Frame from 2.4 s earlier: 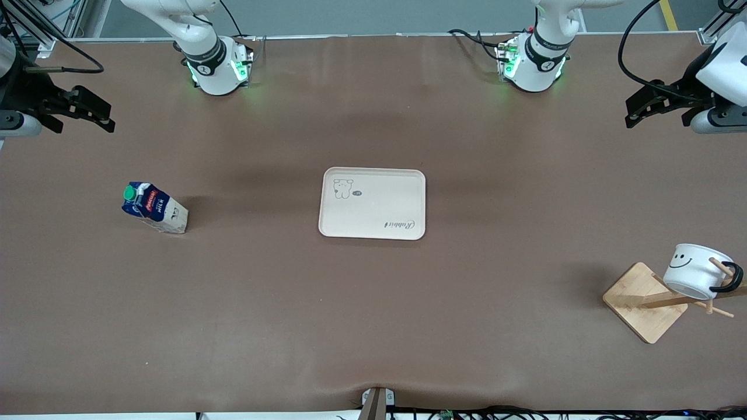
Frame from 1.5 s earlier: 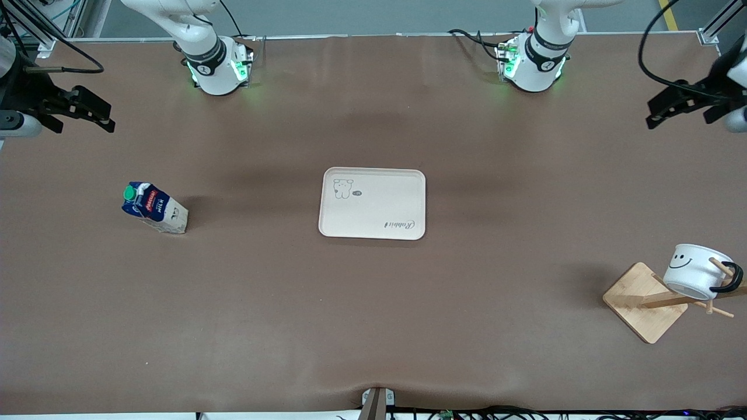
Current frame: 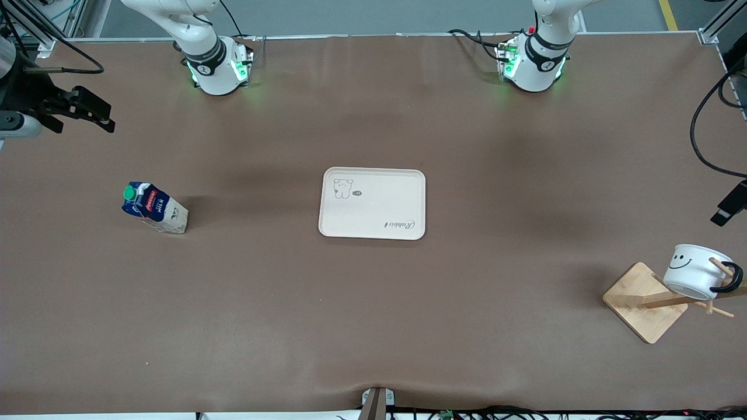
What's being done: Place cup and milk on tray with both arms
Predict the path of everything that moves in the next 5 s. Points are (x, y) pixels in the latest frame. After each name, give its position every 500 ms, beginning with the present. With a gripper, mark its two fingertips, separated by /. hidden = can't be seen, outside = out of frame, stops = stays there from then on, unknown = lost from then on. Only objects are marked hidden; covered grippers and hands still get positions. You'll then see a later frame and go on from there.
white smiley mug: (699, 271) (699, 271) (699, 274) (700, 272) (698, 264) (684, 255) (652, 238) (607, 211) (577, 192) hidden hidden
robot's left gripper: (717, 224)/(741, 208) (704, 259)/(725, 245) (691, 271)/(708, 260) (686, 275)/(694, 270) (683, 275)/(685, 274) (661, 263)/(663, 262) (635, 239)/(637, 239) (588, 206)/(590, 205) (537, 191)/(539, 191) (480, 178)/(482, 177) (440, 180)/(442, 179)
robot's right gripper: (63, 128)/(111, 128) (63, 128)/(111, 128) (63, 128)/(111, 128) (62, 128)/(109, 128) (62, 129)/(109, 128) (62, 129)/(110, 128) (68, 136)/(114, 136) (82, 151)/(124, 152) (104, 160)/(139, 163) (112, 169)/(145, 173) (119, 192)/(150, 196)

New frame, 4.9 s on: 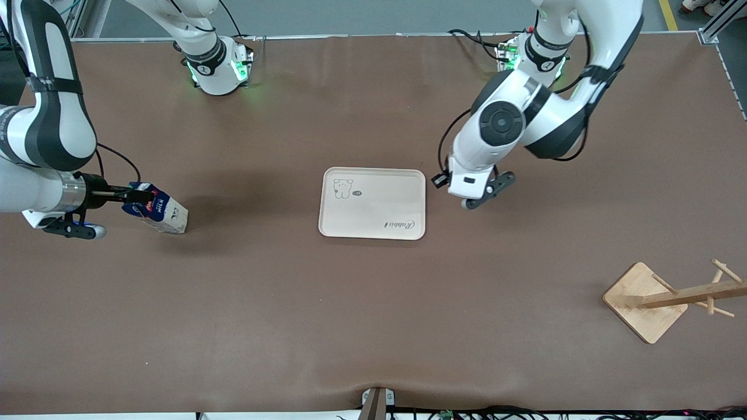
blue and white milk carton: (155, 208) (156, 208) (158, 208) (166, 202) (196, 193) (247, 188) (297, 182) (328, 179) (336, 180) (345, 181) (345, 181)
robot's left gripper: (448, 178)/(449, 176) (419, 188)/(421, 187) (403, 191)/(404, 189) (395, 195)/(397, 194) (392, 202)/(399, 197) (385, 216)/(406, 196) (436, 238)/(459, 213) (504, 239)/(531, 213) (546, 236)/(576, 208) (564, 237)/(598, 211) (575, 229)/(612, 204)
robot's right gripper: (118, 191)/(150, 196) (115, 200)/(145, 201) (126, 197)/(146, 198) (126, 188)/(142, 187) (159, 187)/(178, 185) (192, 183)/(212, 181) (276, 165)/(295, 167) (314, 167)/(331, 168) (329, 173)/(346, 173) (335, 171)/(352, 172) (324, 172)/(359, 175)

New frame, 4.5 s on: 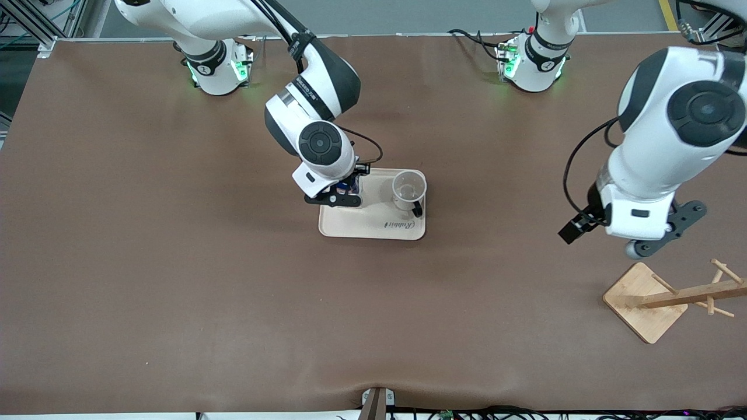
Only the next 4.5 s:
robot's left gripper: (568, 236)/(602, 211) (575, 228)/(612, 204) (596, 208)/(638, 191) (625, 167)/(674, 162) (630, 137)/(680, 132) (626, 127)/(676, 123) (626, 127)/(676, 123) (624, 125)/(675, 123) (625, 120)/(676, 118) (624, 118)/(675, 117)
robot's right gripper: (334, 171)/(353, 172) (323, 171)/(358, 174) (285, 159)/(325, 162) (191, 168)/(228, 177) (70, 160)/(113, 167) (85, 127)/(130, 130) (71, 132)/(119, 126) (63, 129)/(112, 127) (48, 129)/(98, 130) (43, 132)/(91, 134)

